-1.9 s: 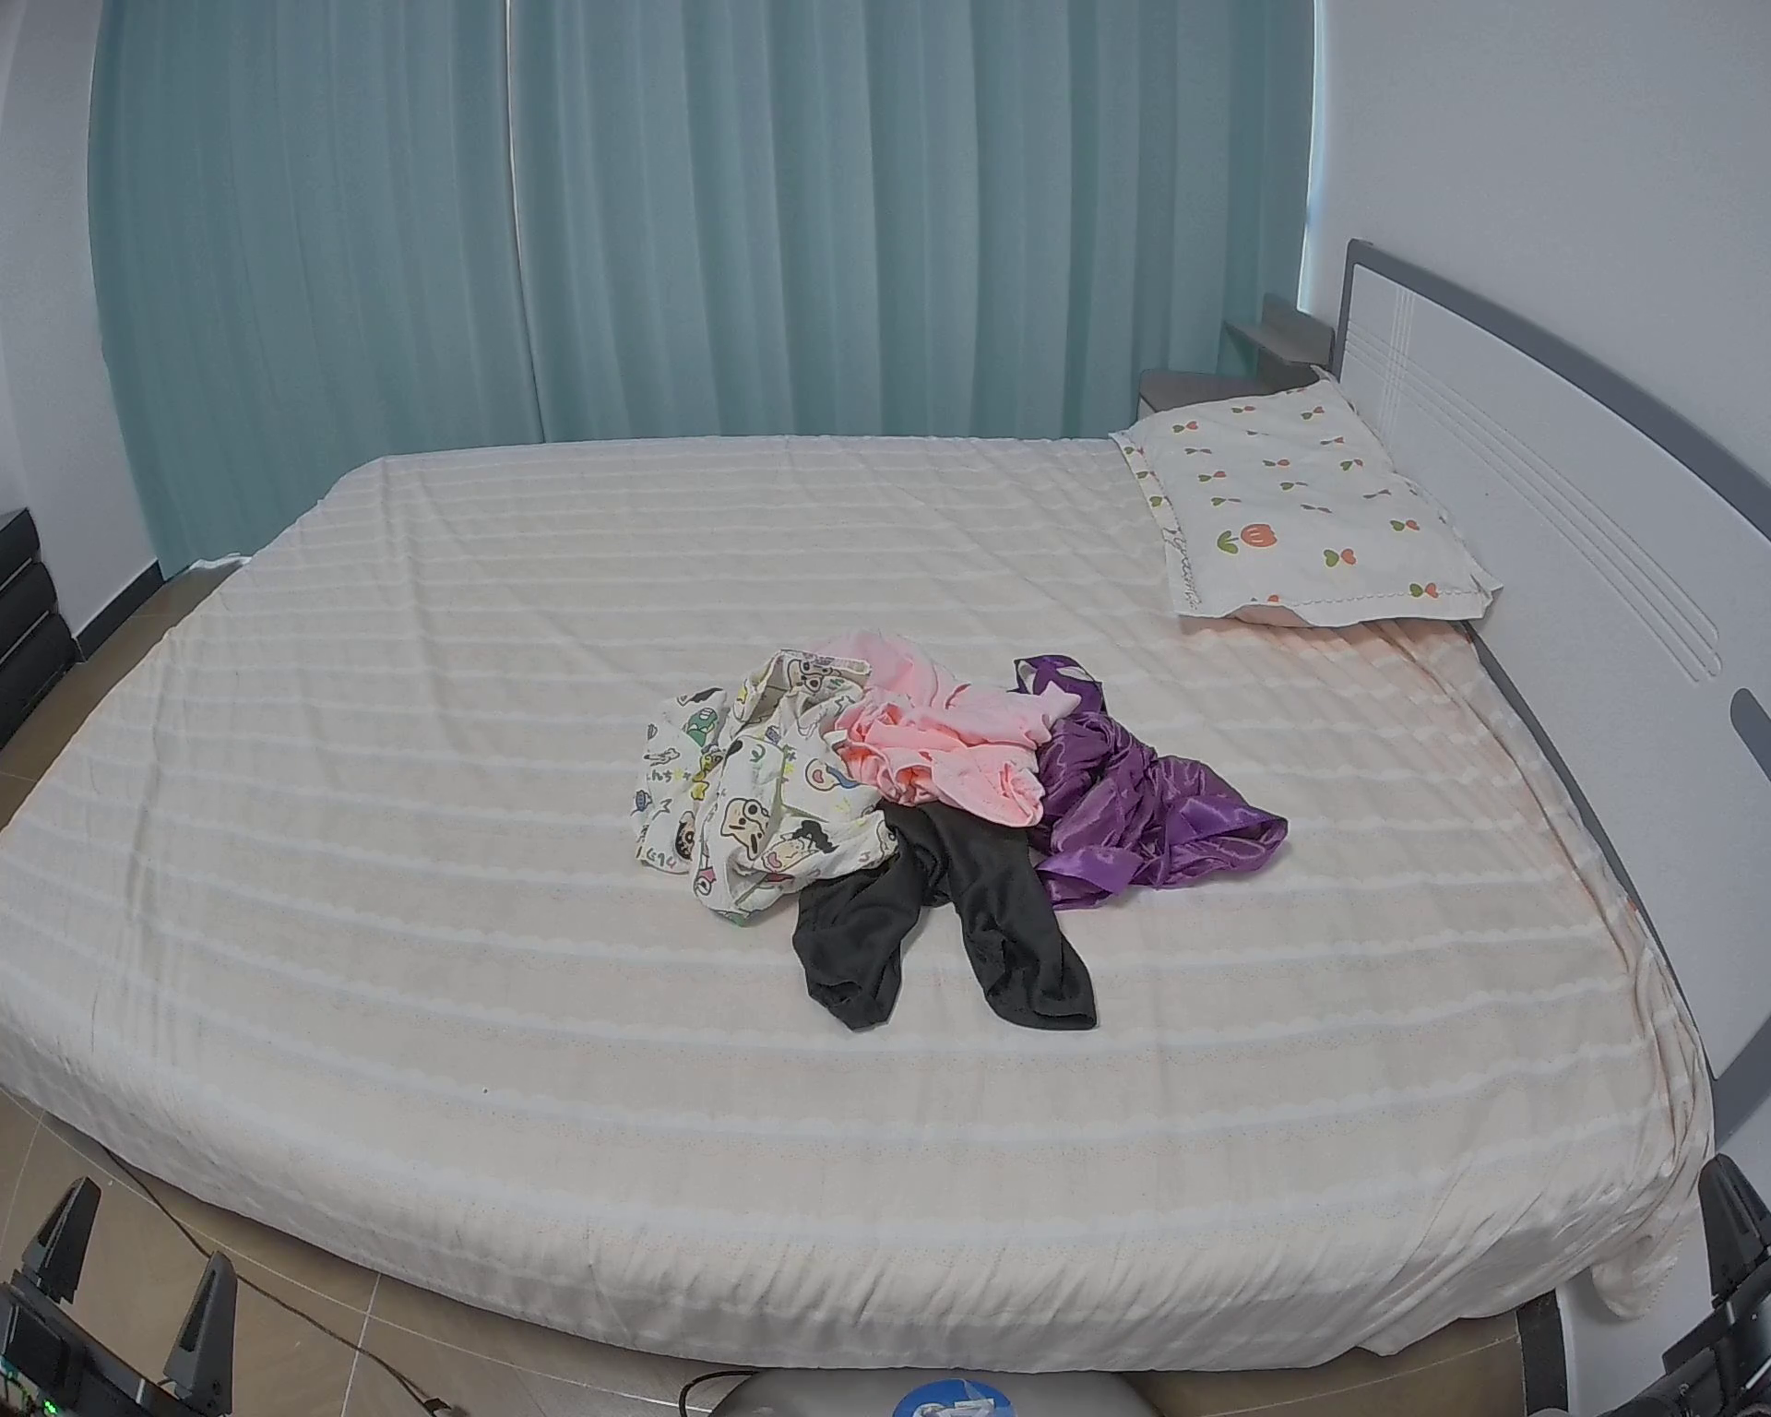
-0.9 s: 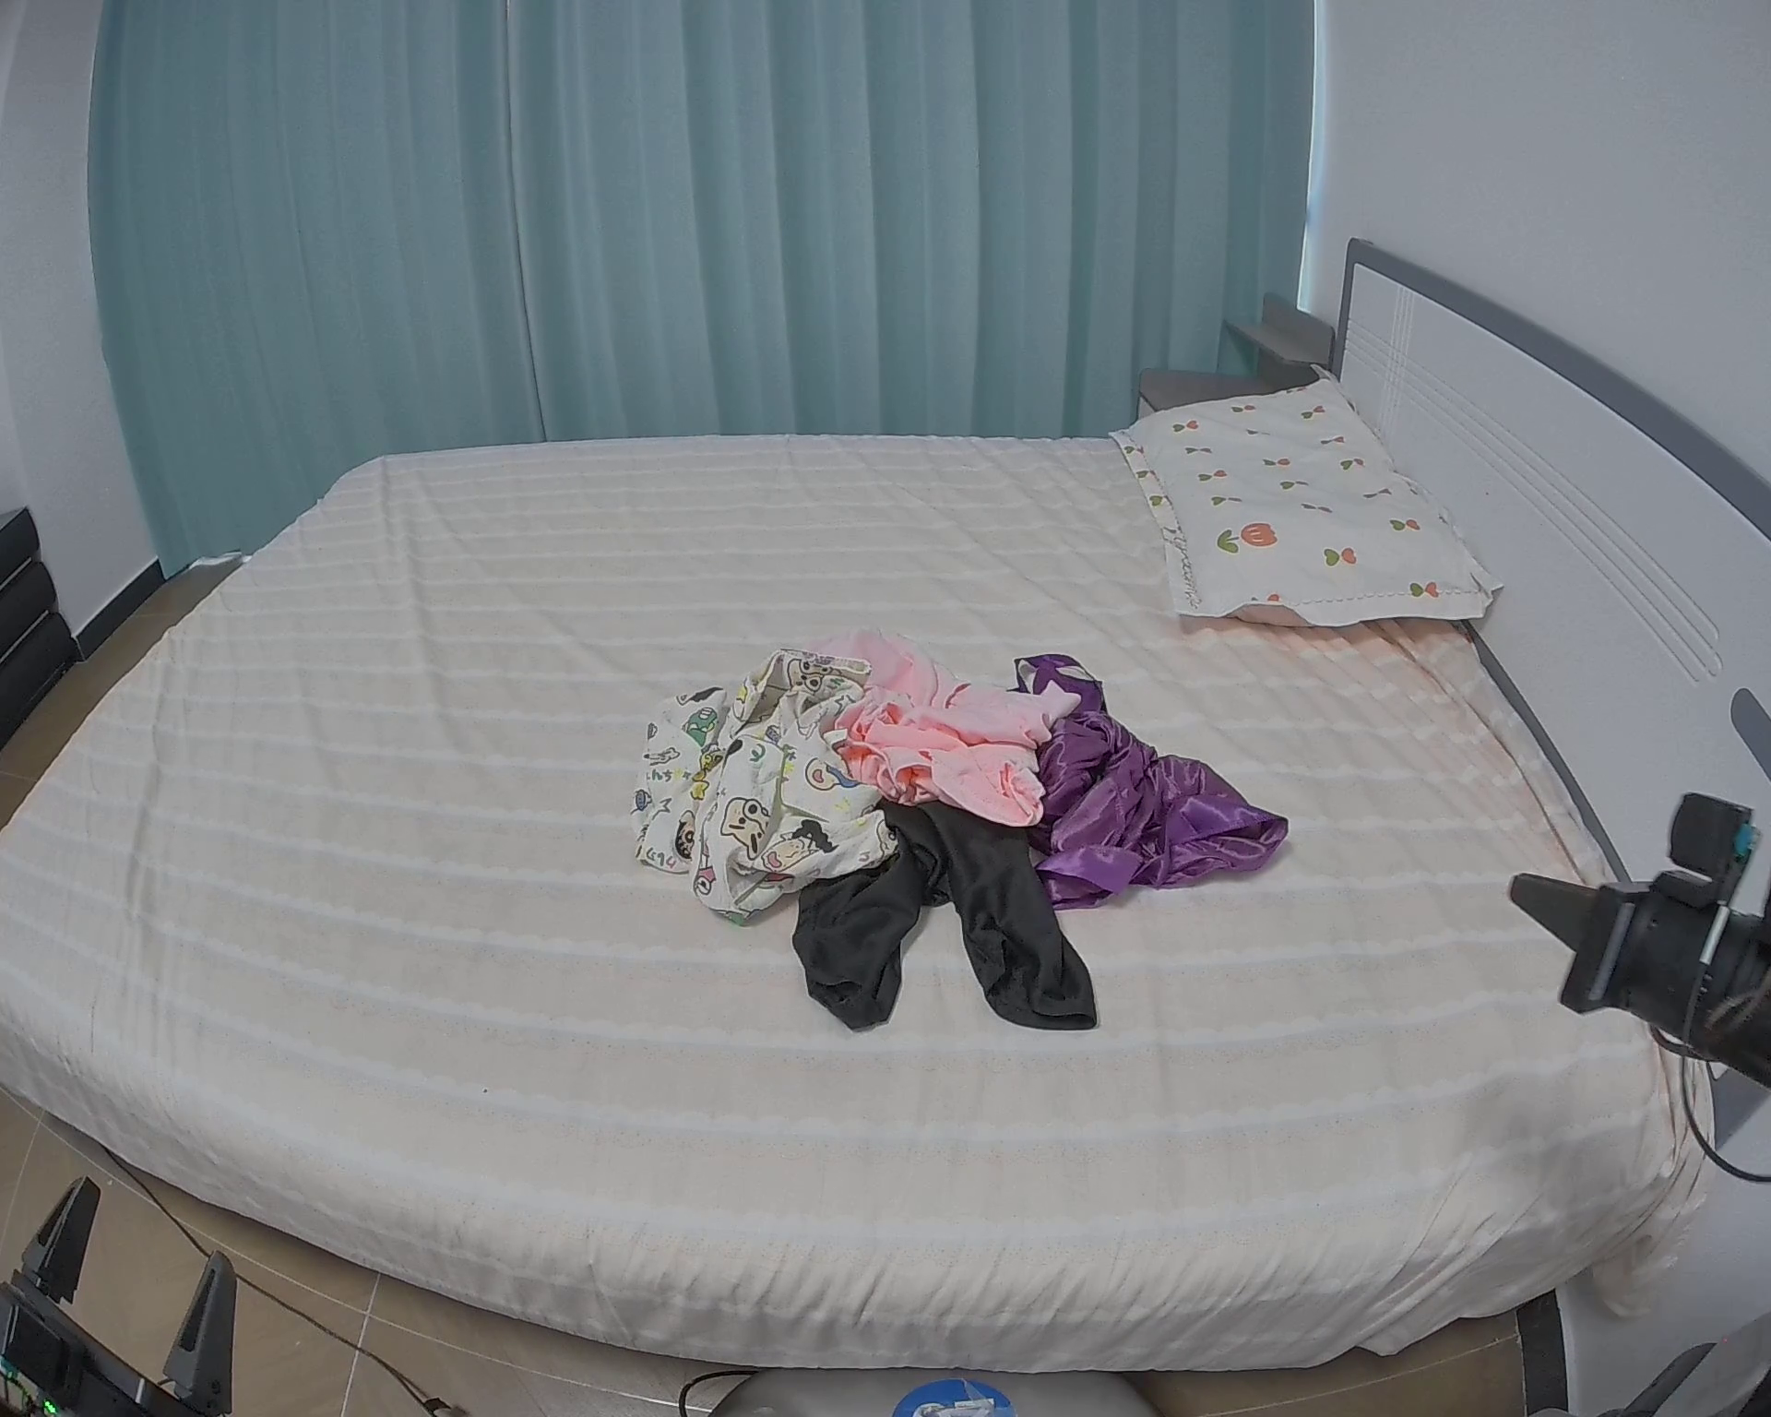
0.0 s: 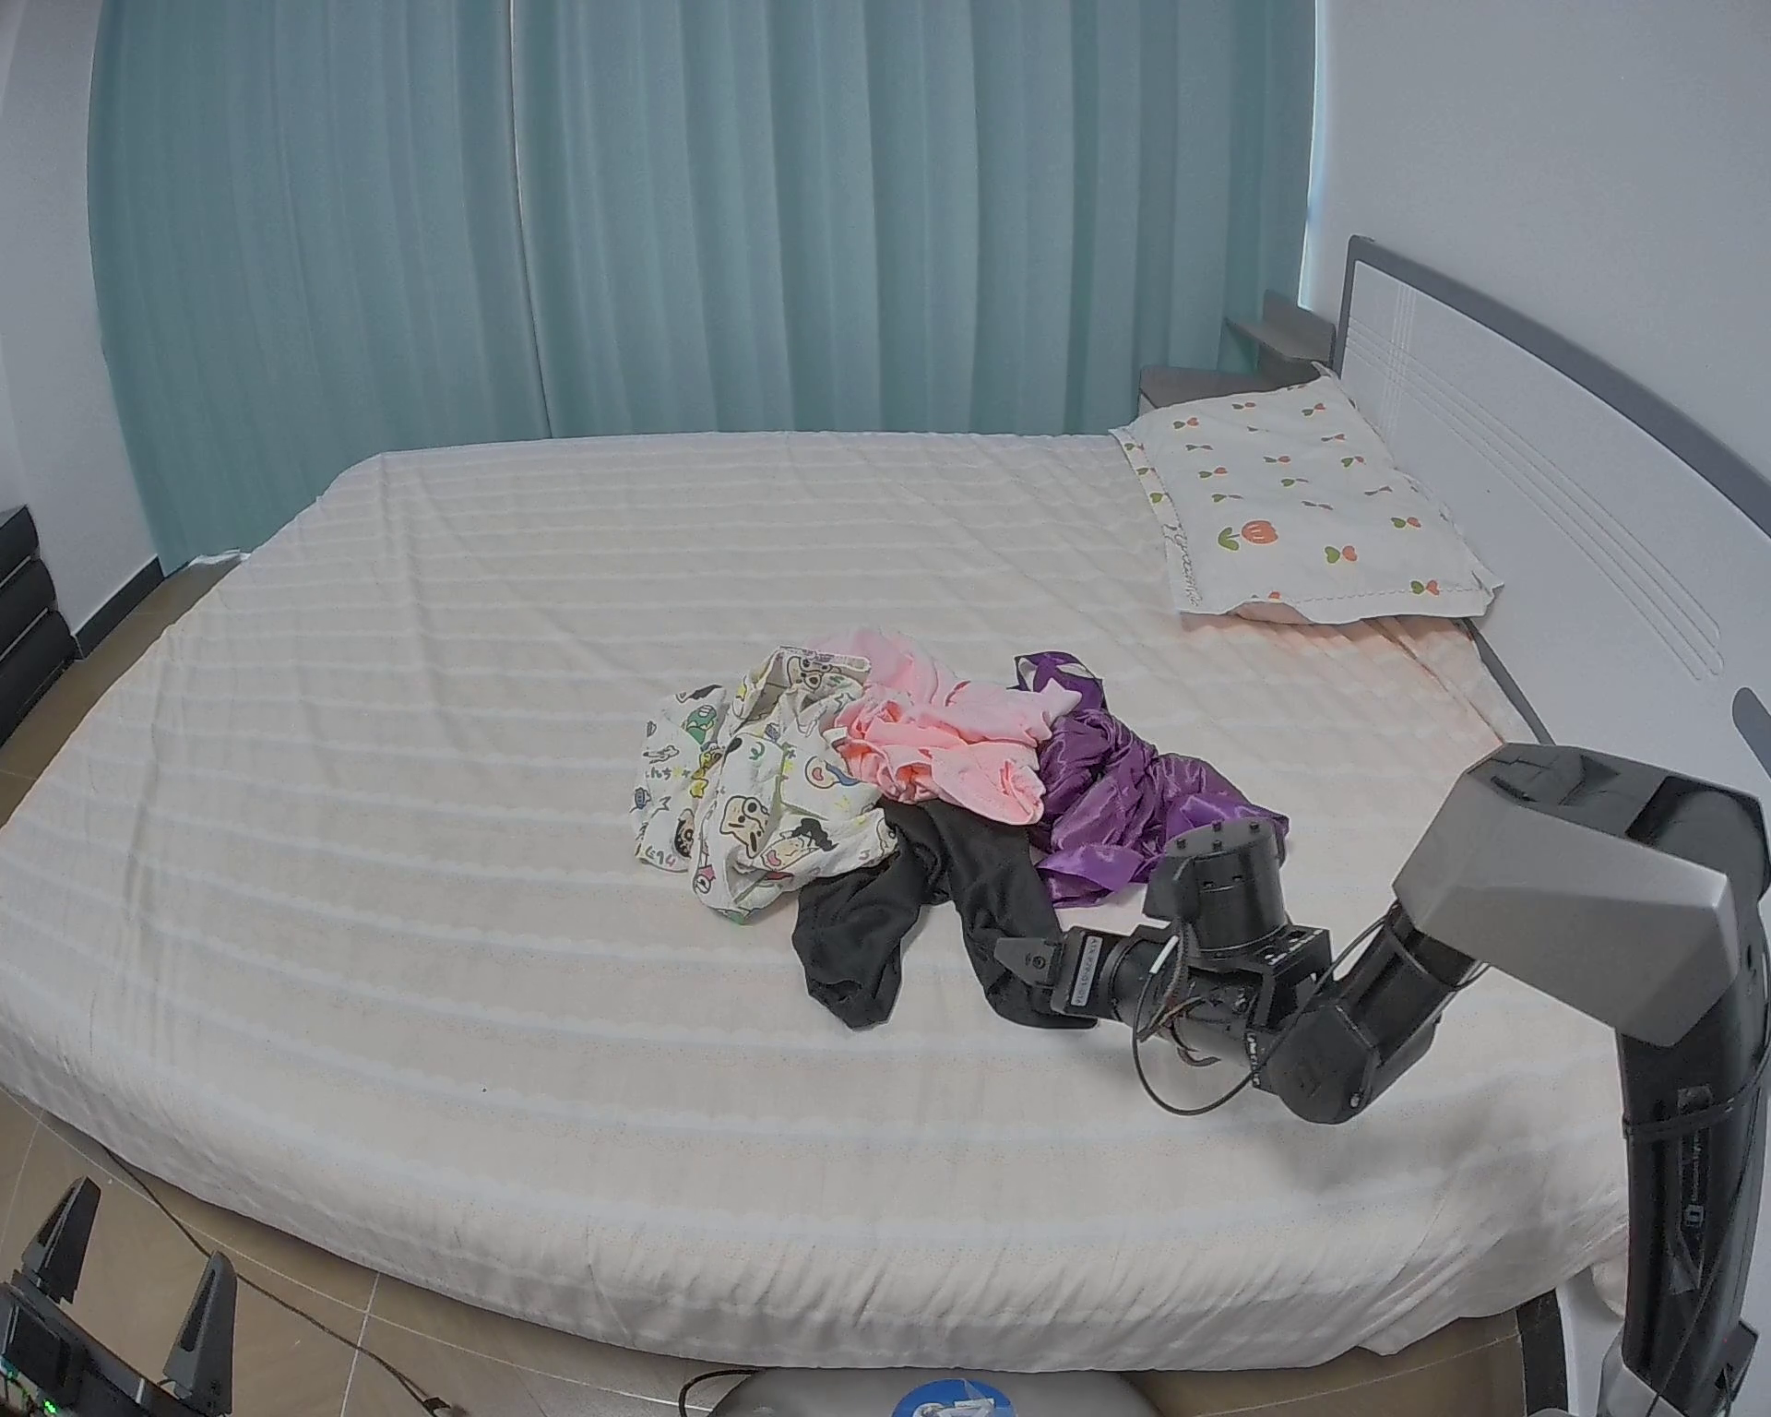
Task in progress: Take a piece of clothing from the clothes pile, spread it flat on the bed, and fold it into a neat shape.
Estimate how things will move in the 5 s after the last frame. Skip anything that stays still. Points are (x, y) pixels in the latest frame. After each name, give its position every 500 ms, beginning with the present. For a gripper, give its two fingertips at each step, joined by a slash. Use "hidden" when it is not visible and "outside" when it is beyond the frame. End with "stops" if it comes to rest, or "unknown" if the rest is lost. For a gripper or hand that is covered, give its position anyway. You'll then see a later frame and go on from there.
black T-shirt: (946, 897) (946, 897) (947, 897) (952, 901) (964, 908) (971, 911) (976, 911) (981, 911) (982, 911) (984, 903) (945, 898)
robot's left gripper: (93, 1183)/(221, 1257) (93, 1183)/(221, 1257) (92, 1182)/(221, 1257) (95, 1183)/(224, 1260) (91, 1091)/(207, 1166) (295, 1010)/(412, 1021) (557, 986)/(681, 948) (765, 957)/(881, 917) (813, 991)/(926, 959) (846, 997)/(853, 995) (796, 845)/(803, 840)
robot's right gripper: (1001, 945)/(1111, 964) (984, 950)/(1092, 969) (1020, 964)/(1042, 968) (1054, 991)/(1059, 993) (1091, 1008)/(1097, 1011) (1101, 1002)/(1107, 1005) (1115, 994)/(1120, 998) (1133, 993)/(1137, 996) (1133, 995)/(1138, 999) (1130, 981)/(1134, 985) (1155, 843)/(1159, 848)

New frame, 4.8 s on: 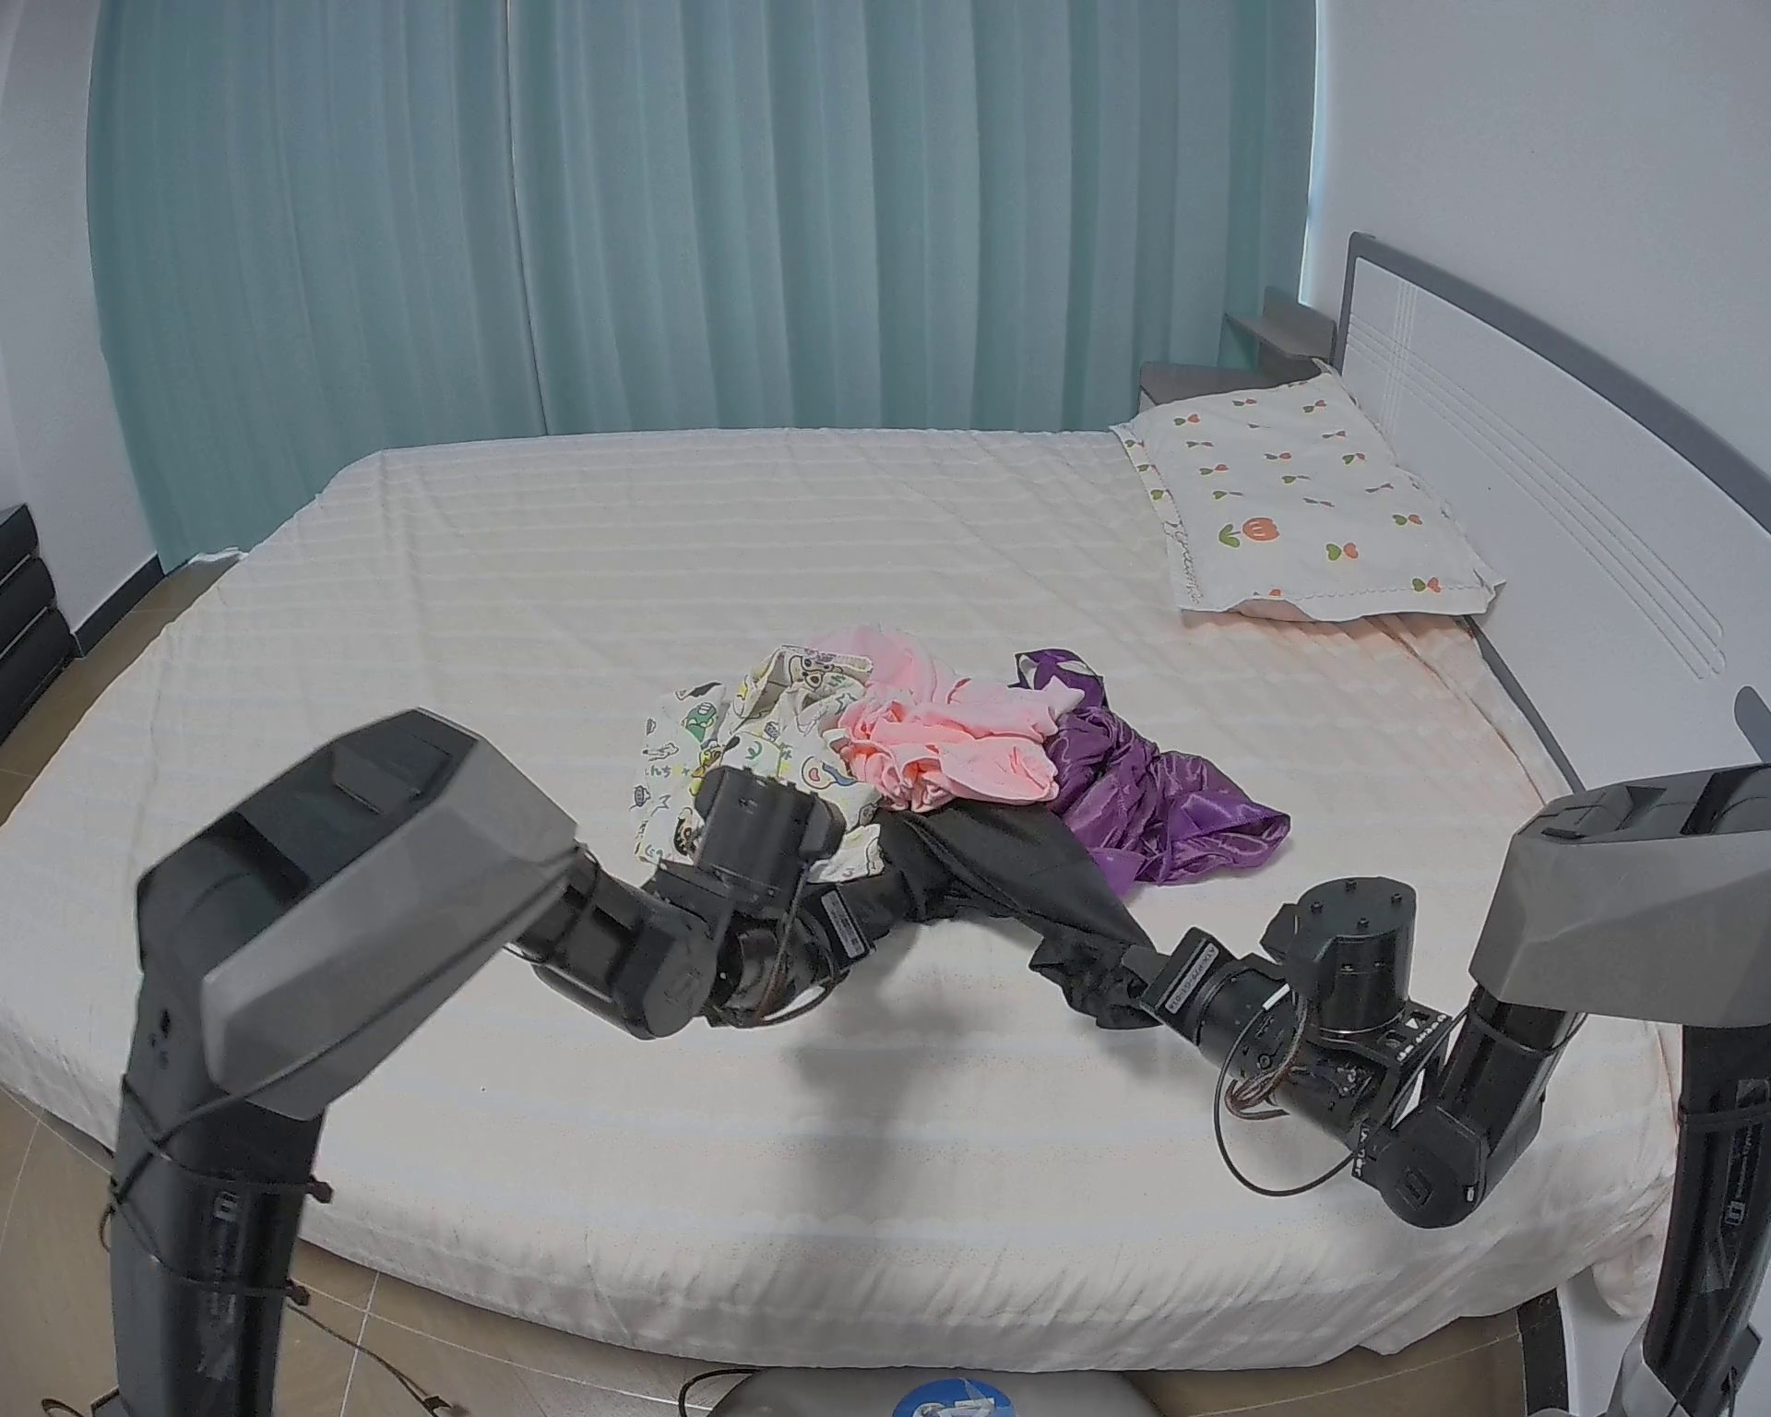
black T-shirt: (985, 891) (885, 908) (875, 913) (880, 895) (888, 905) (894, 898) (899, 891) (904, 875) (904, 850) stops
robot's left gripper: (819, 932)/(826, 928) (728, 697)/(735, 689) (666, 694)/(673, 686) (636, 683)/(641, 675) (641, 756)/(647, 748) (613, 745)/(618, 737) (571, 704)/(575, 696) (553, 692)/(557, 684) (518, 642)/(521, 634) (503, 634)/(506, 625) (502, 639)/(505, 630)
robot's right gripper: (1138, 935)/(1142, 938) (1236, 630)/(1239, 635) (1269, 623)/(1272, 628) (1304, 521)/(1305, 527) (1212, 643)/(1215, 647) (1203, 657)/(1206, 662) (1206, 653)/(1209, 657) (1224, 613)/(1229, 619) (1233, 577)/(1237, 583) stops

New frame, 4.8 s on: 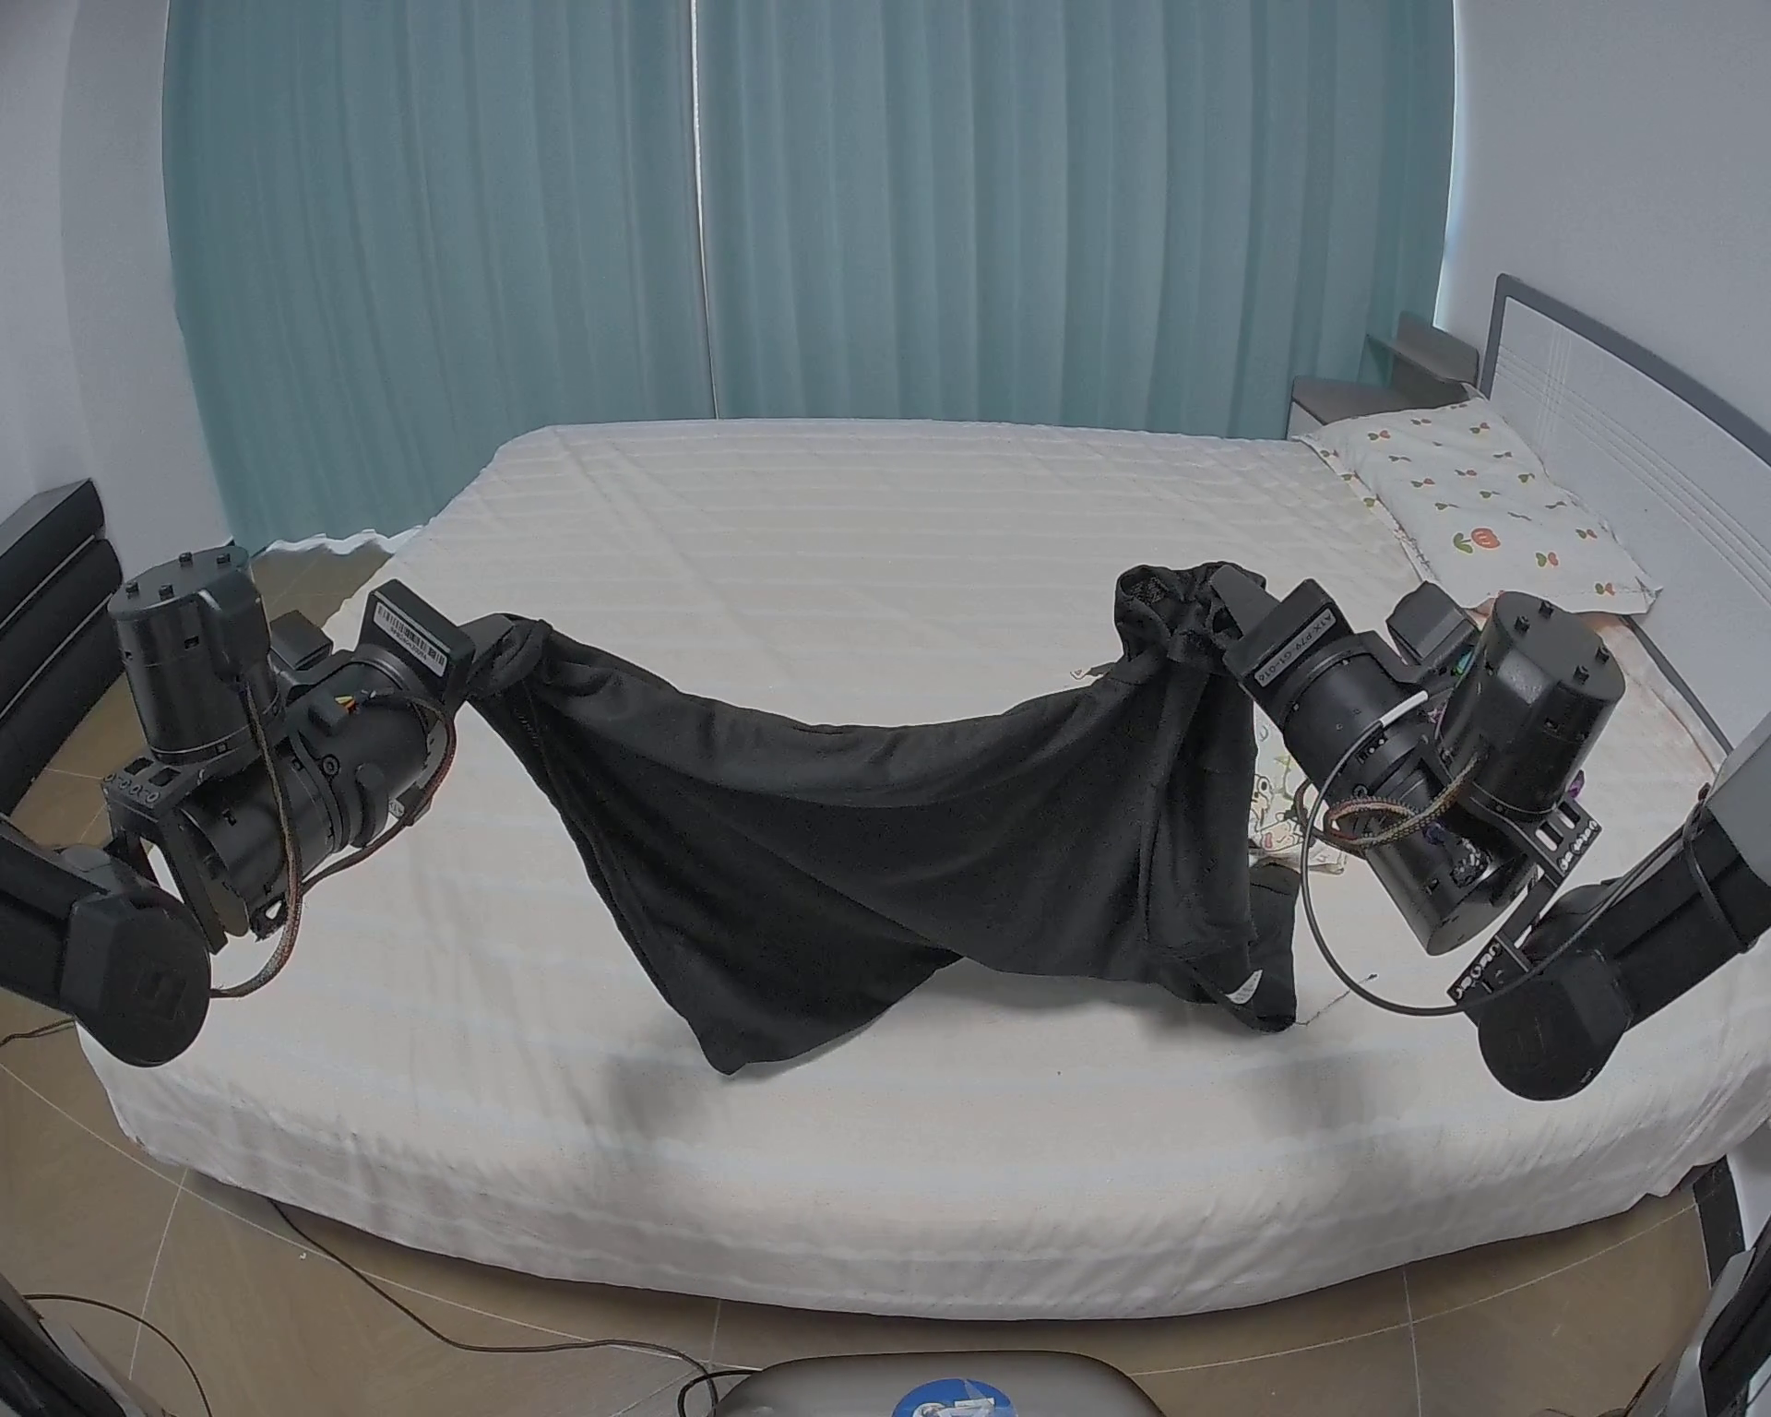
black T-shirt: (905, 839) (904, 860) (902, 881) (910, 852) (920, 811) (931, 769) (931, 839) (931, 933) (934, 1016) (935, 1036) (935, 1038)
robot's left gripper: (502, 638)/(505, 629) (504, 649)/(507, 640) (505, 685)/(508, 677) (465, 660)/(468, 651) (431, 517)/(434, 506) (510, 539)/(514, 529) (581, 607)/(585, 599) (608, 700)/(612, 693) (601, 770)/(644, 701) (530, 794)/(595, 699) (527, 779)/(592, 683)
robot's right gripper: (1231, 571)/(1235, 577) (1222, 586)/(1226, 591) (1246, 668)/(1251, 673) (1345, 615)/(1348, 621) (1507, 160)/(1509, 170) (1341, 289)/(1345, 296) (1267, 450)/(1272, 455) (1225, 568)/(1230, 573) (1169, 622)/(1247, 695) (1203, 720)/(1285, 787) (1158, 822)/(1253, 867)

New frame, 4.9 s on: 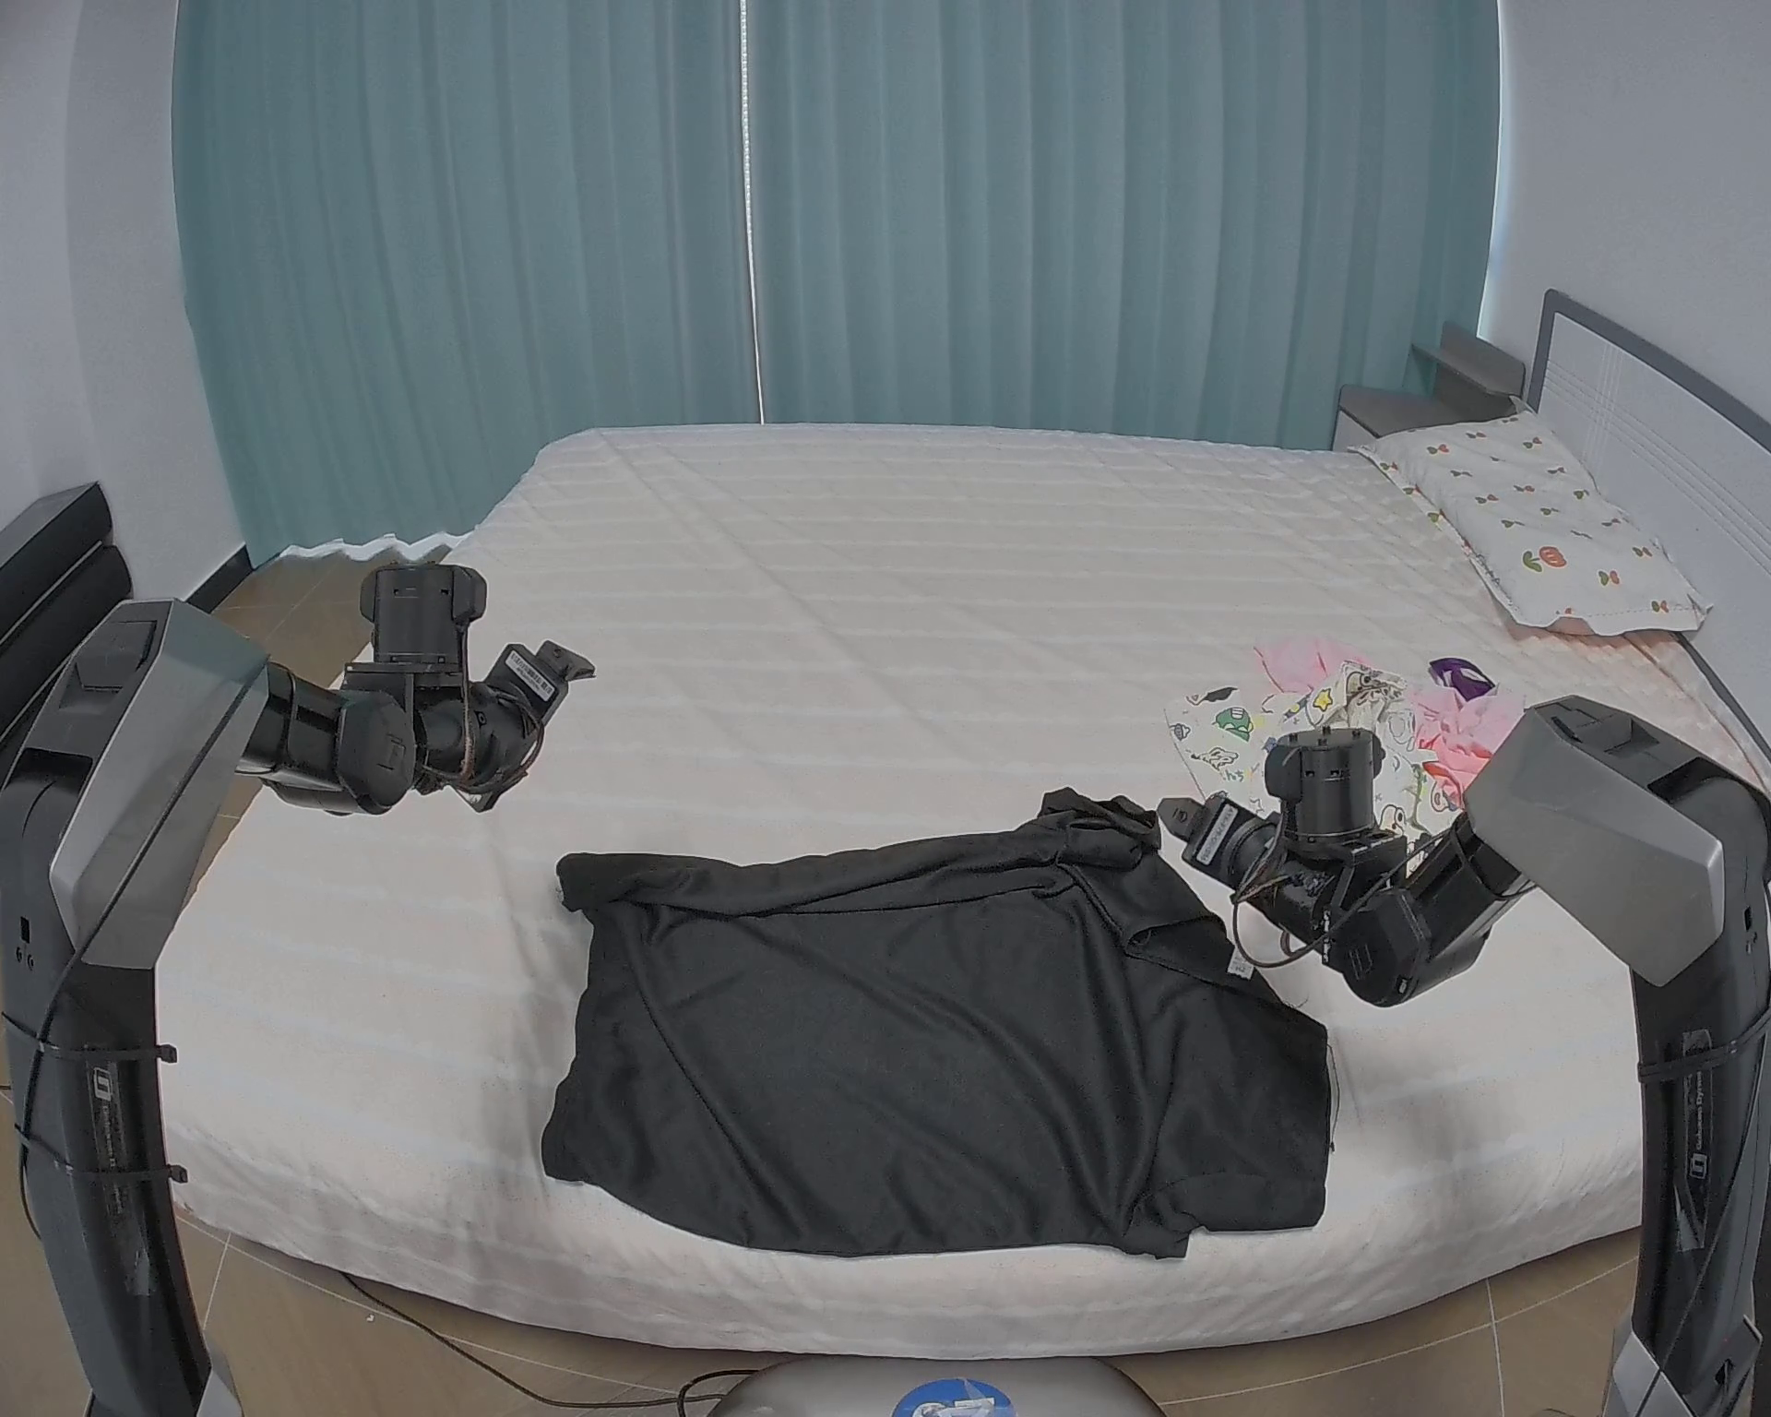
black T-shirt: (935, 1038) (935, 1038) (935, 1038) (935, 1038) (935, 1038) (935, 1038) (935, 1038) (935, 1038) (951, 1017) (959, 1000) (957, 988)
robot's left gripper: (526, 768)/(592, 672) (521, 869)/(586, 772) (556, 931)/(611, 819) (557, 941)/(613, 829) (558, 948)/(614, 837) (557, 955)/(612, 846) (557, 960)/(613, 851) (558, 961)/(614, 853) (558, 966)/(614, 858) (557, 968)/(612, 861) (552, 979)/(608, 870)
robot's right gripper: (1165, 808)/(1257, 859) (1137, 872)/(1240, 895) (1110, 906)/(1213, 922) (1160, 902)/(1165, 904) (1226, 814)/(1230, 817) (1254, 786)/(1265, 795) (1142, 836)/(1226, 895) (1154, 871)/(1171, 882) (1242, 738)/(1246, 742) (1211, 738)/(1282, 801) (1235, 840)/(1318, 897)

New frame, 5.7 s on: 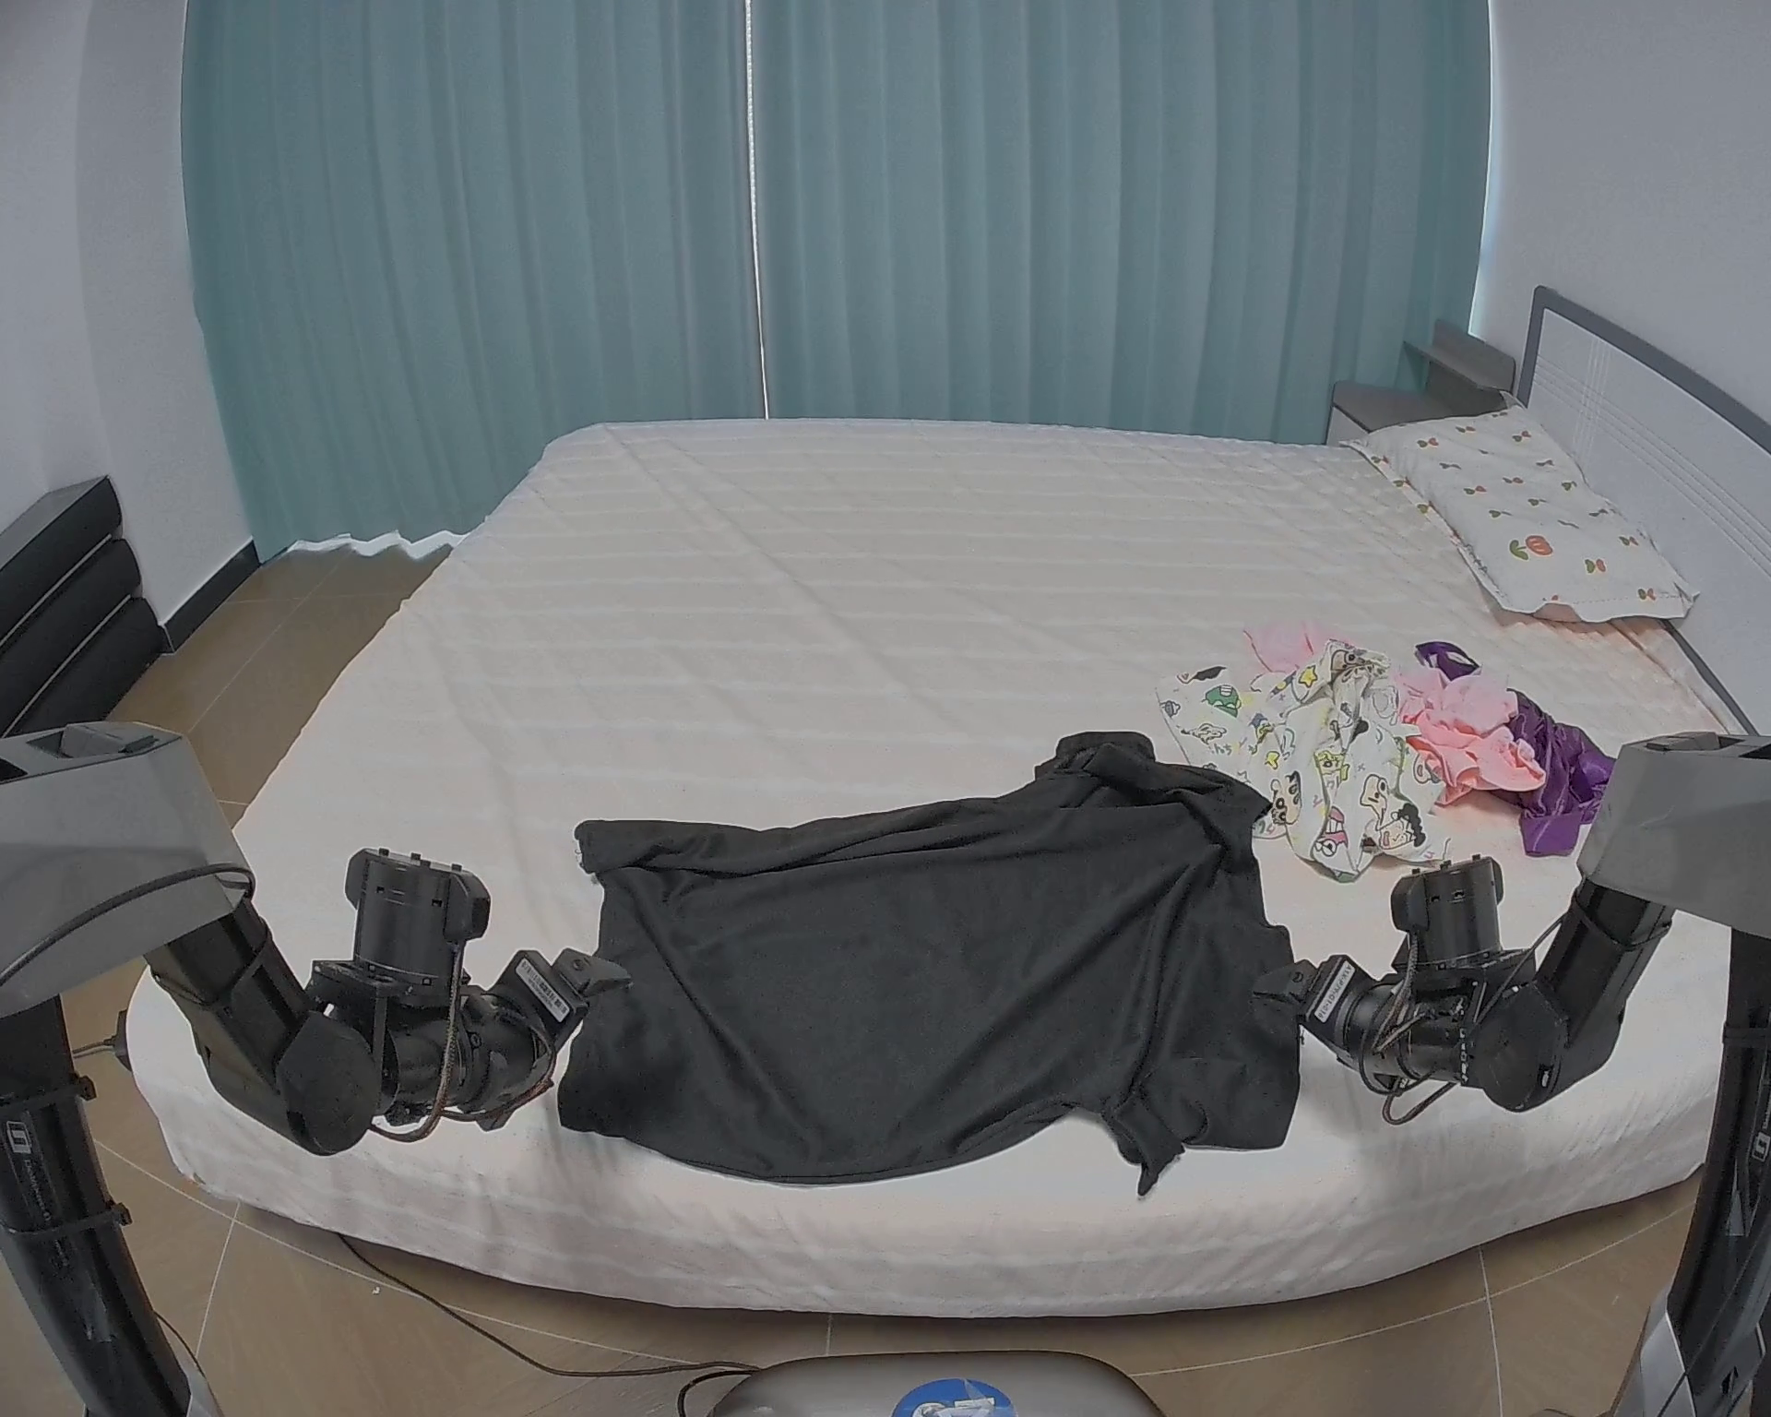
black T-shirt: (955, 971) (955, 966) (955, 966) (955, 963) (950, 942) (945, 922) (944, 913) (944, 913) (944, 913) (946, 915) (964, 935)
robot's left gripper: (546, 1080)/(624, 987) (557, 1110)/(651, 1040) (582, 1102)/(647, 1065) (577, 1039)/(582, 1035) (566, 1009)/(571, 1005) (535, 945)/(539, 940) (521, 938)/(524, 932) (524, 945)/(527, 939) (526, 949)/(529, 944) (526, 952)/(529, 946) (520, 966)/(524, 961)
robot's right gripper: (1265, 981)/(1343, 1047) (1271, 1012)/(1348, 1077) (1258, 1031)/(1338, 1092) (1245, 1027)/(1326, 1085) (1261, 1015)/(1283, 1028) (1287, 878)/(1291, 881) (1242, 815)/(1267, 836) (1240, 860)/(1314, 920) (1176, 949)/(1259, 1004) (1222, 999)/(1227, 1002) (1327, 1075)/(1332, 1078)

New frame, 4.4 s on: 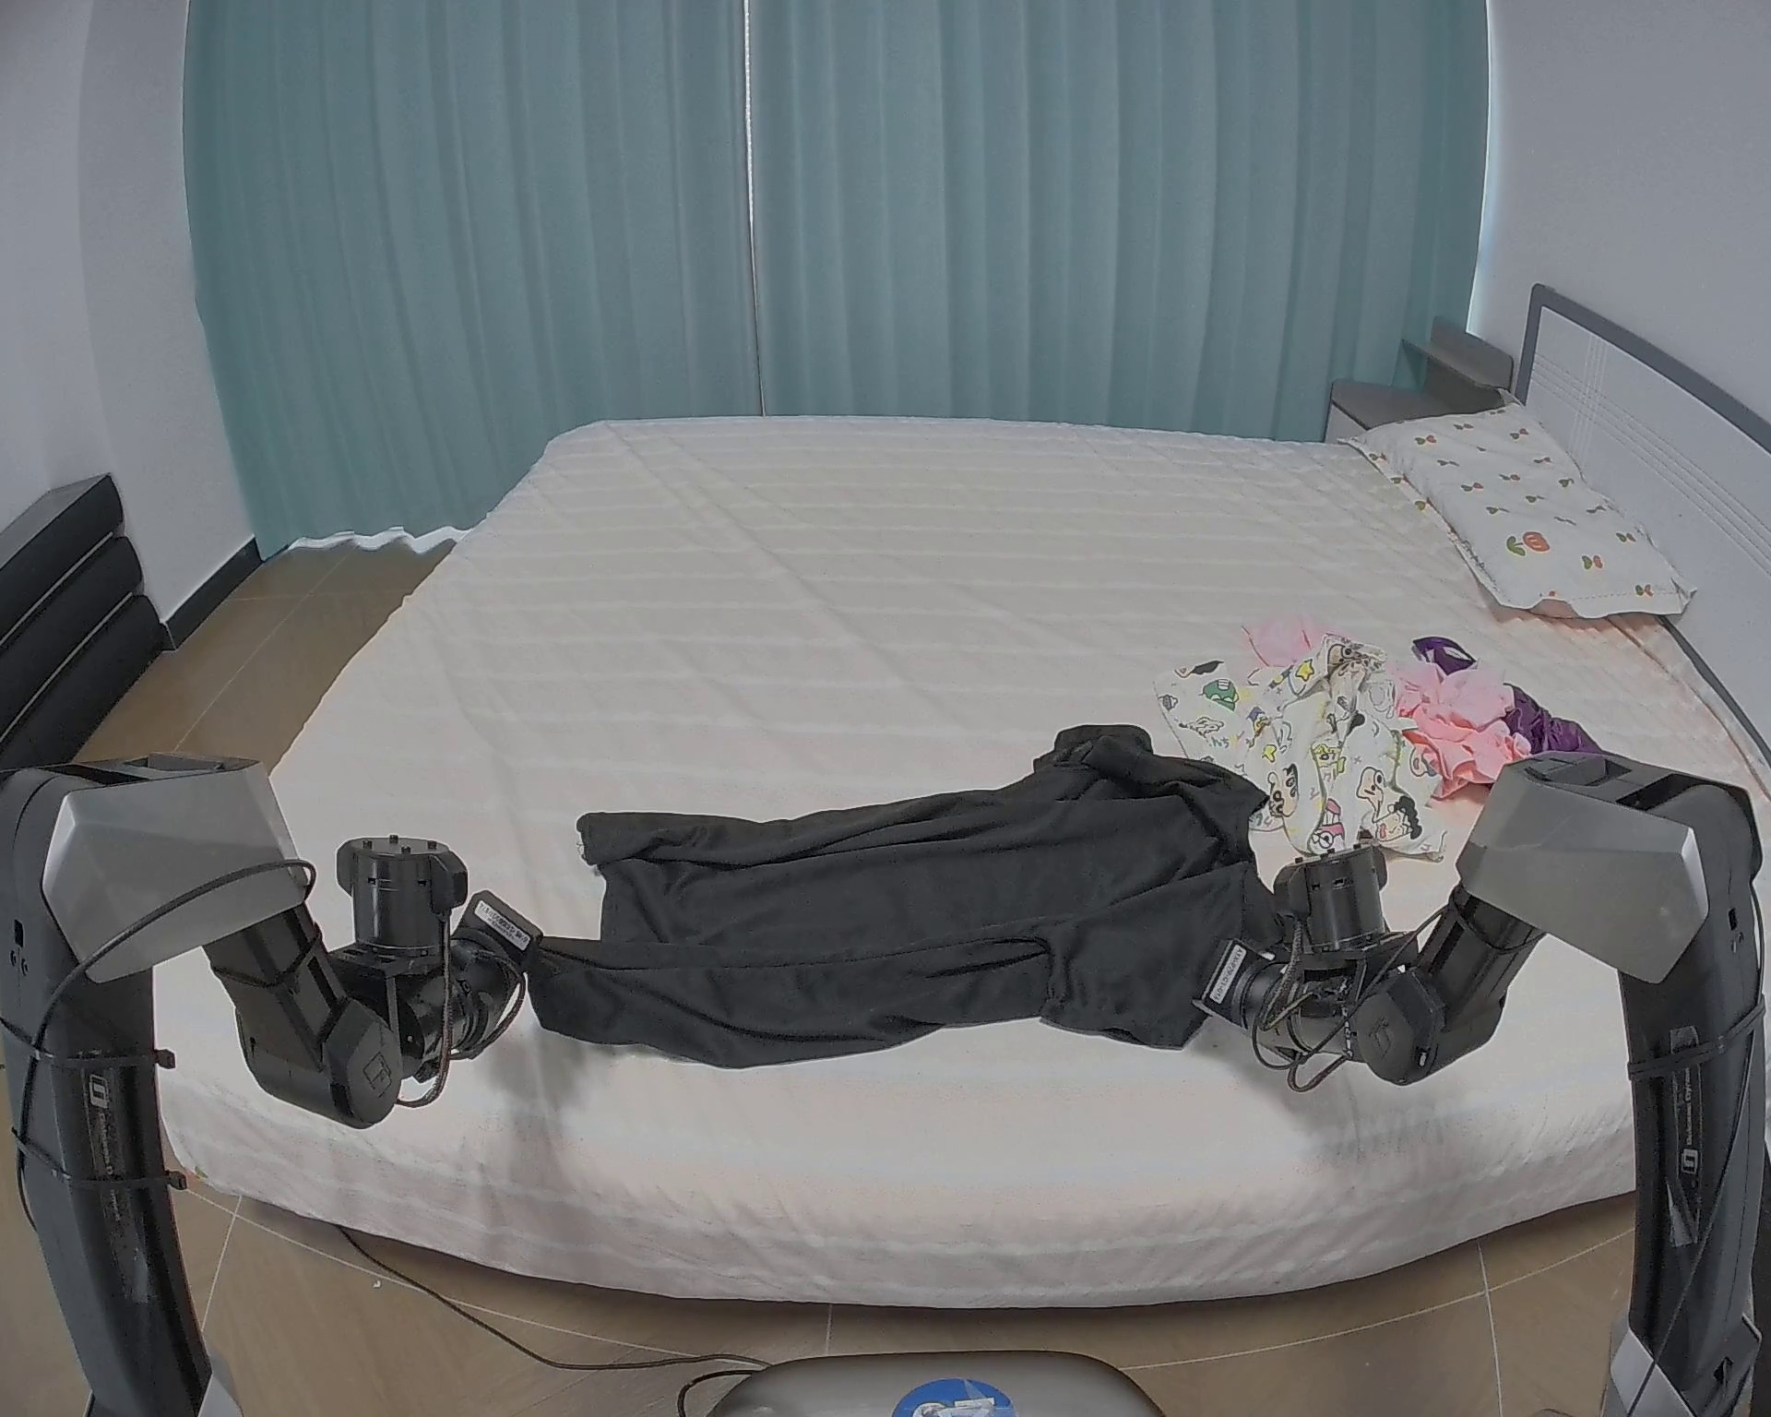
black T-shirt: (944, 913) (959, 928) (977, 961) (976, 991) (974, 1003) (972, 1016) (975, 1050) (988, 1067) (1008, 1071) (1027, 1074) (1027, 1074)
robot's left gripper: (526, 950)/(529, 945) (520, 957)/(523, 951) (522, 1037)/(527, 1034) (515, 1113)/(551, 1102) (485, 1083)/(585, 1031) (494, 1054)/(589, 995) (502, 1047)/(592, 981) (505, 1049)/(595, 983) (561, 971)/(647, 897) (600, 941)/(687, 874) (643, 917)/(663, 903)
robot's right gripper: (1211, 988)/(1217, 992) (1307, 1052)/(1312, 1055) (1368, 1143)/(1372, 1146) (1349, 1194)/(1400, 1209) (1321, 1051)/(1408, 1102) (1293, 967)/(1363, 1044) (1290, 999)/(1359, 1075) stops

